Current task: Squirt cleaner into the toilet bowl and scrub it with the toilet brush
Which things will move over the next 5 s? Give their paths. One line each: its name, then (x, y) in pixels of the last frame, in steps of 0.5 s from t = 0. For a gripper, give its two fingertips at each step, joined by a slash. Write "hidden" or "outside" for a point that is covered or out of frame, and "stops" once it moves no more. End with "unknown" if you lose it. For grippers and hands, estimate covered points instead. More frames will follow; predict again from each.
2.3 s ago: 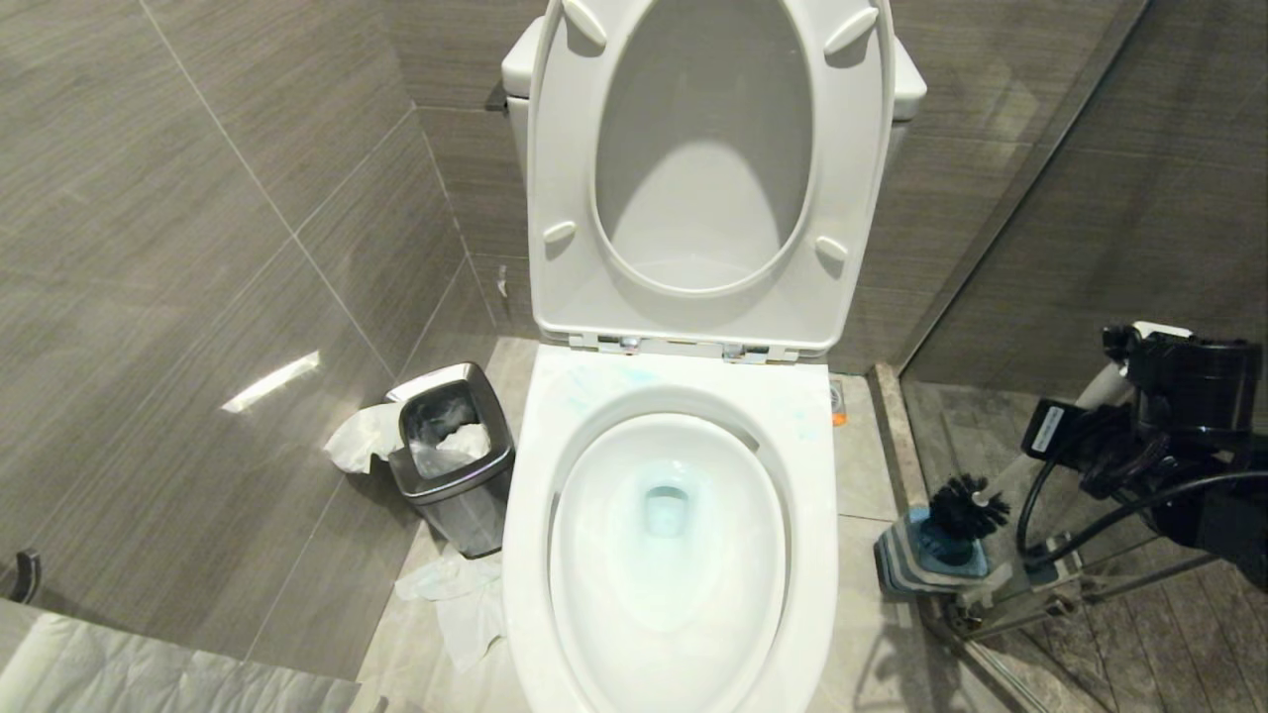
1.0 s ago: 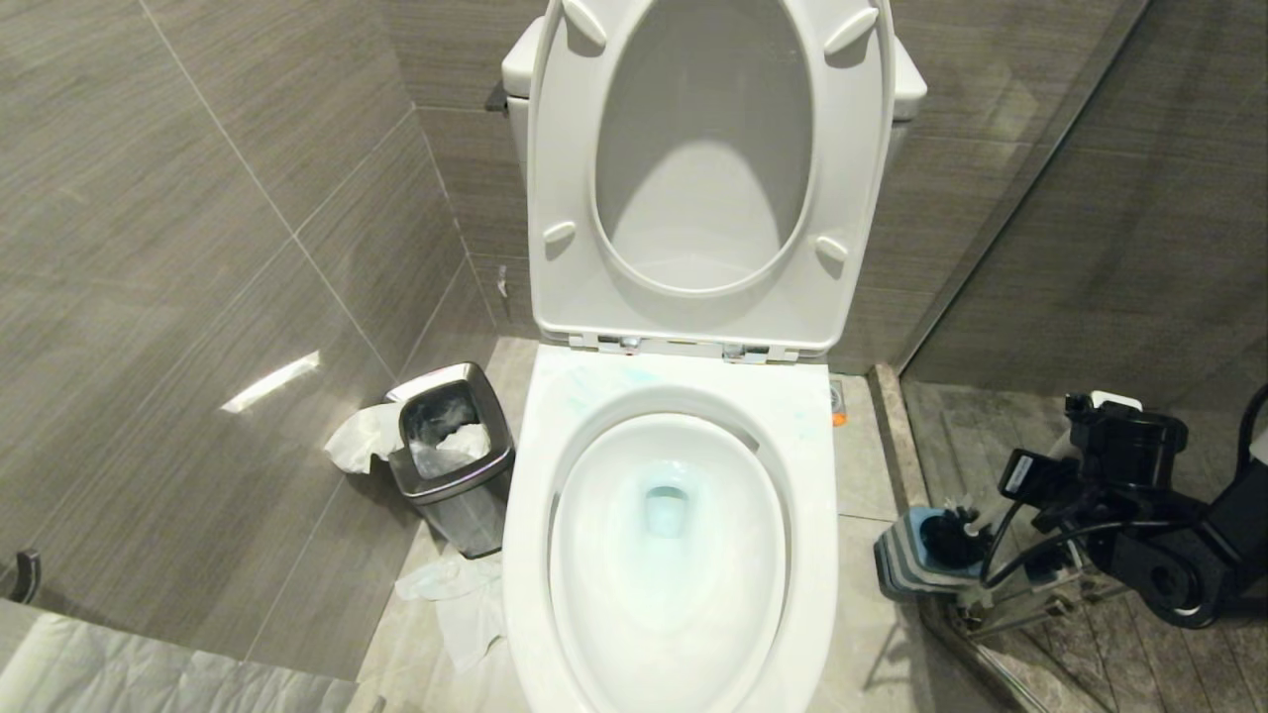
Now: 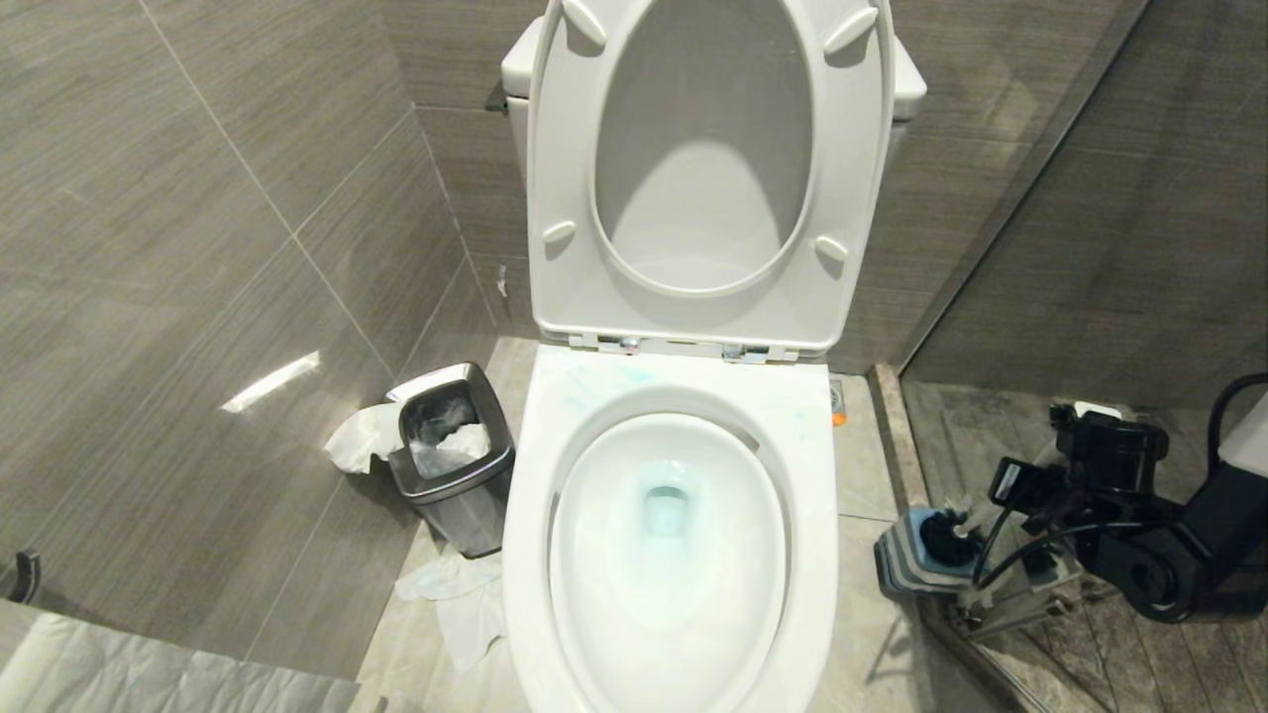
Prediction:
robot's right gripper: (1016, 453)/(1029, 457) (1017, 457)/(1030, 461) (1016, 457)/(1029, 460) (1021, 466)/(1034, 469) (1023, 468)/(1037, 471) (1028, 468)/(1042, 471) (1029, 468)/(1043, 471) (1014, 464)/(1060, 474) (1000, 459)/(1072, 473) (1003, 454)/(1087, 466) (1014, 462)/(1106, 466)

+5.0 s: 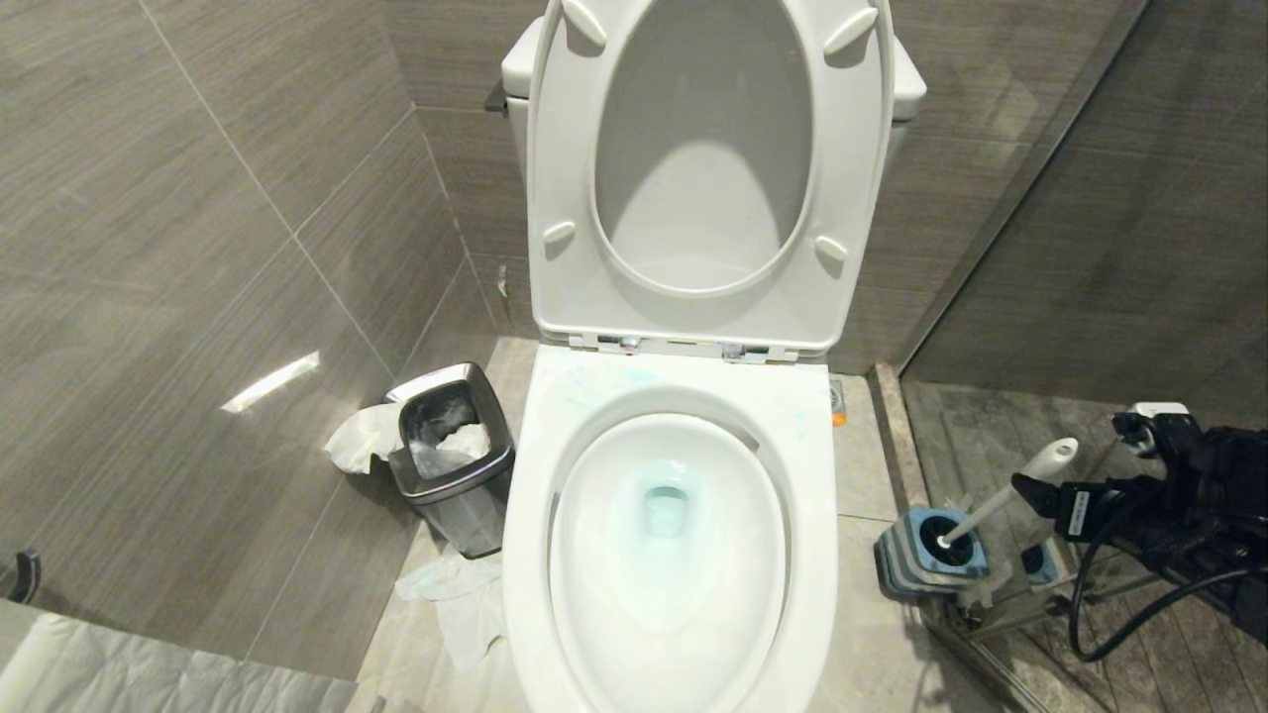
robot's right gripper: (1014, 462)/(1106, 466) (1035, 454)/(1133, 445) (1069, 413)/(1174, 400) (1140, 425)/(1178, 420) (1207, 435)/(1209, 434) outside outside outside outside outside outside

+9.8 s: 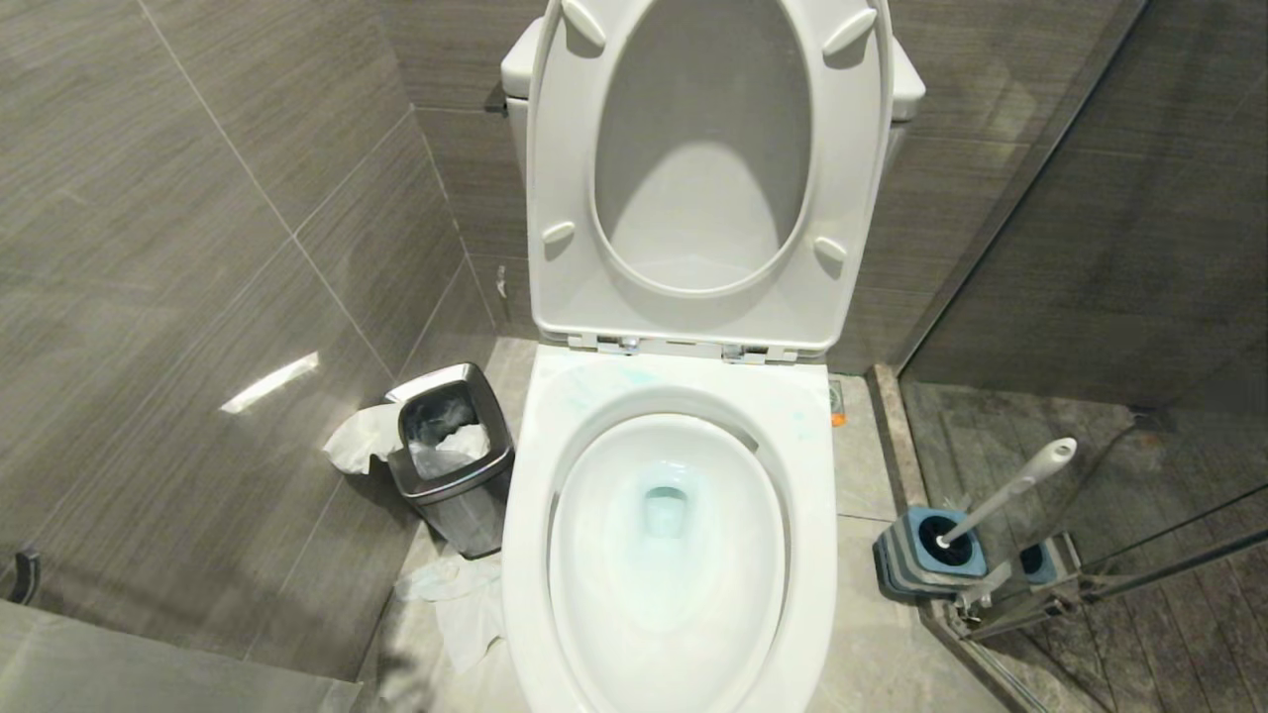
toilet brush with white handle: (999, 501) (999, 501) (999, 501) (1007, 495) (1017, 488) (1033, 478) (1065, 462) (1081, 455) stops
white toilet seat and lid: (703, 158) (703, 158) (703, 158) (707, 152) (712, 145) (720, 135) (732, 121) (738, 114) stops
robot's left gripper: outside outside outside (390, 9)/(393, 9) outside outside outside outside outside outside outside

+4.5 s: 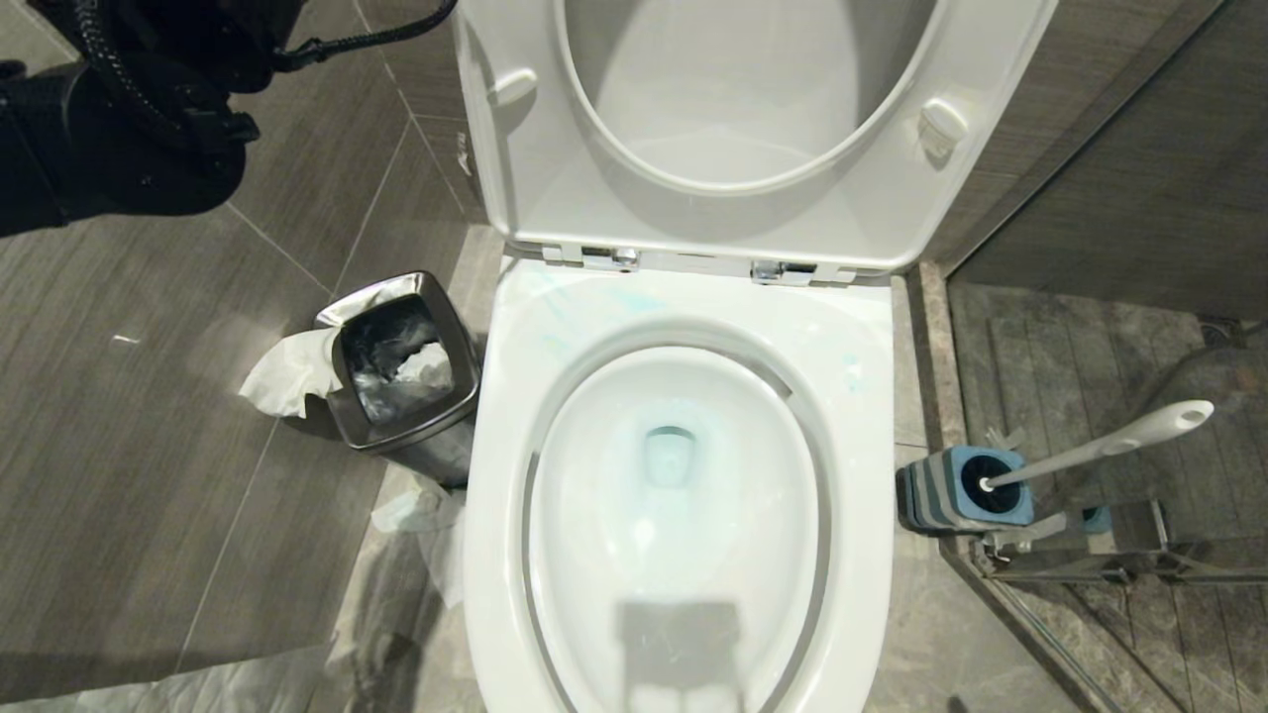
robot's left gripper: outside outside outside (505, 56)/(507, 57) (454, 20)/(458, 21) outside outside outside outside outside outside

